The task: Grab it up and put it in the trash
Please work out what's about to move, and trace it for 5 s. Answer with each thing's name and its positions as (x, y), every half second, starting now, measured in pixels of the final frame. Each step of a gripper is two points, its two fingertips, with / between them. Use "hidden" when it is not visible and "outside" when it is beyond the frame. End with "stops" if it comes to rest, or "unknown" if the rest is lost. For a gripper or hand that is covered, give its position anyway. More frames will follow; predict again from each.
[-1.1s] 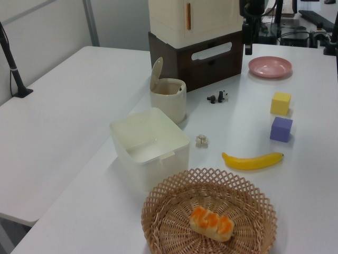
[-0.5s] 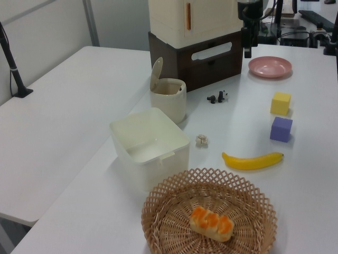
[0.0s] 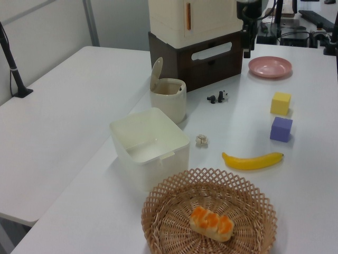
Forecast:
gripper: (251, 50)/(247, 58) (223, 51)/(221, 53) (182, 48)/(182, 49) (153, 49)/(152, 49) (148, 58)/(147, 58) (149, 52)/(149, 52) (176, 45)/(169, 49) (203, 77)/(197, 87) (206, 119)/(205, 132) (208, 131)/(207, 144) (203, 139)/(202, 150)

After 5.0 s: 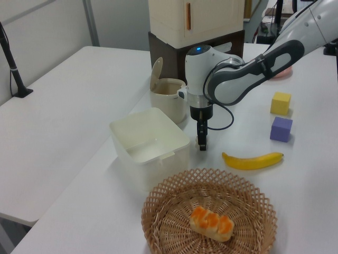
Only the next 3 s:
crumpled paper ball: (202, 141) (200, 137) (198, 118) (192, 81) (181, 62) hidden hidden
gripper: (203, 139)/(203, 150) (198, 138)/(197, 143) (196, 119)/(196, 123) (191, 79)/(189, 83) (181, 60)/(179, 64) (175, 69)/(170, 75) (183, 56)/(173, 66)

